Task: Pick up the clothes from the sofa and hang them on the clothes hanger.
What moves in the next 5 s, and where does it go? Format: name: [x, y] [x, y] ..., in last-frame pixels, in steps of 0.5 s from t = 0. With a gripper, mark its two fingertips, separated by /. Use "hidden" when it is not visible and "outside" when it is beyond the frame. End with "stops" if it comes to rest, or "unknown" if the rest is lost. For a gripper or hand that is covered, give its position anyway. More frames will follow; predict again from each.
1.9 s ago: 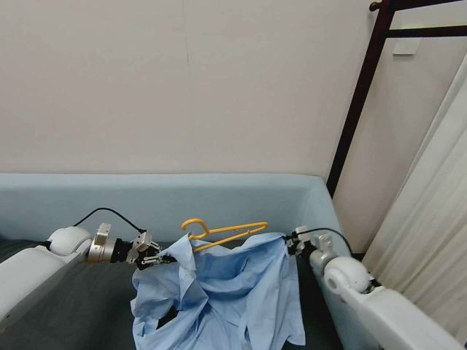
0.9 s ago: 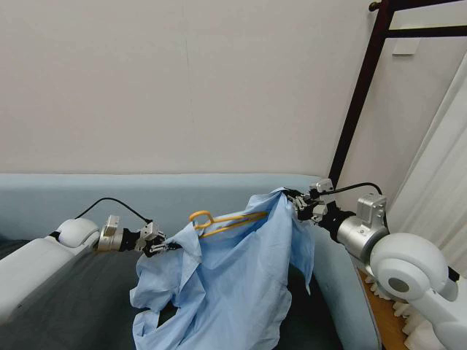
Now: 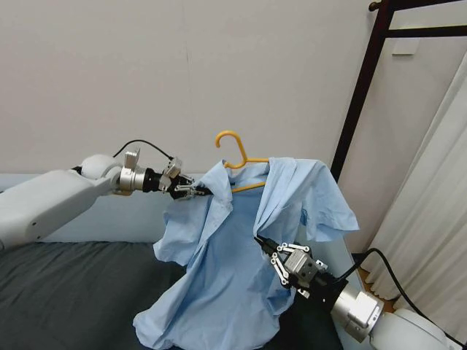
light blue shirt: [239, 252] [247, 228] [252, 219] [251, 227] [244, 242] [253, 248] [262, 254] [269, 257] [270, 253] [283, 244] [312, 228]
orange plastic hanger: [244, 171] [246, 154] [248, 149] [248, 159] [245, 179] [255, 191] [264, 202] [271, 207] [273, 201] [285, 188] [314, 162]
robot's left gripper: [213, 190]/[213, 191] [215, 167]/[215, 168] [216, 167]/[216, 167] [215, 175]/[215, 175] [213, 189]/[213, 190] [222, 205]/[222, 205] [236, 211]/[236, 211] [238, 211]/[238, 212] [238, 210]/[237, 210] [232, 178]/[227, 199] [225, 143]/[229, 175]
robot's right gripper: [258, 240]/[258, 241] [263, 253]/[263, 253] [263, 259]/[263, 259] [265, 260]/[257, 269] [310, 182]/[283, 205] [326, 190]/[309, 222] [327, 211]/[314, 233] [318, 226]/[313, 233] [310, 234]/[310, 234] [316, 223]/[315, 223] [334, 198]/[333, 198]

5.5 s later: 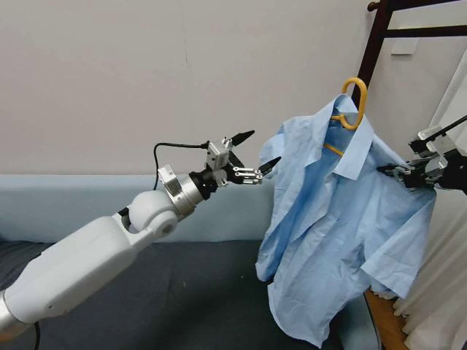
light blue shirt: [341, 211] [355, 217] [354, 219] [352, 221] [350, 222] [354, 216] [363, 217] [379, 211] [374, 230] [366, 202] [365, 154]
orange plastic hanger: [344, 137] [348, 140] [347, 143] [345, 145] [344, 147] [350, 141] [366, 135] [407, 133] [406, 159] [387, 123] [399, 69]
robot's left gripper: [255, 135]/[279, 159] [290, 181]/[317, 205] [313, 180]/[337, 199] [326, 187]/[334, 193] [324, 185]/[324, 185] [320, 171]/[320, 171] [292, 170]/[304, 179] [230, 188]/[257, 198] [207, 216]/[235, 222] [203, 224]/[231, 230] [200, 228]/[229, 234]
robot's right gripper: [382, 168]/[381, 168] [387, 170]/[387, 171] [385, 173]/[384, 174] [383, 175]/[383, 176] [383, 178]/[382, 179] [391, 171]/[390, 171] [405, 167]/[404, 167] [448, 165]/[447, 165] [427, 190]/[426, 190] [404, 150]/[403, 150] [412, 97]/[411, 97]

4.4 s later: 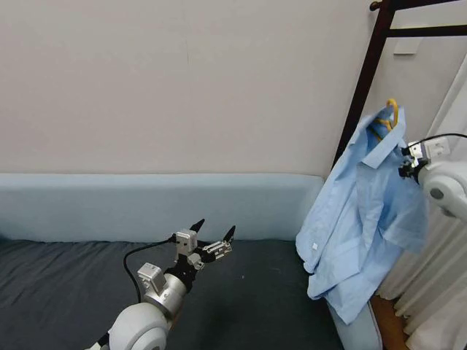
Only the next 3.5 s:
light blue shirt: [366, 214] [366, 155] [365, 152] [361, 153] stops
orange plastic hanger: [385, 136] [397, 71] [406, 58] [408, 62] [408, 66] [407, 68] stops
robot's left gripper: [204, 222]/[233, 228] [200, 227]/[229, 233] [200, 230]/[230, 237] [197, 228]/[226, 235] [198, 233]/[228, 240] [196, 237]/[225, 244] [172, 252]/[201, 252] [165, 283]/[197, 283]
robot's right gripper: [406, 163]/[406, 163] [407, 107]/[407, 107] [411, 88]/[411, 88] [404, 92]/[403, 92] [407, 99]/[396, 100] [405, 75]/[373, 81] [365, 158]/[332, 165] [361, 267]/[327, 270]

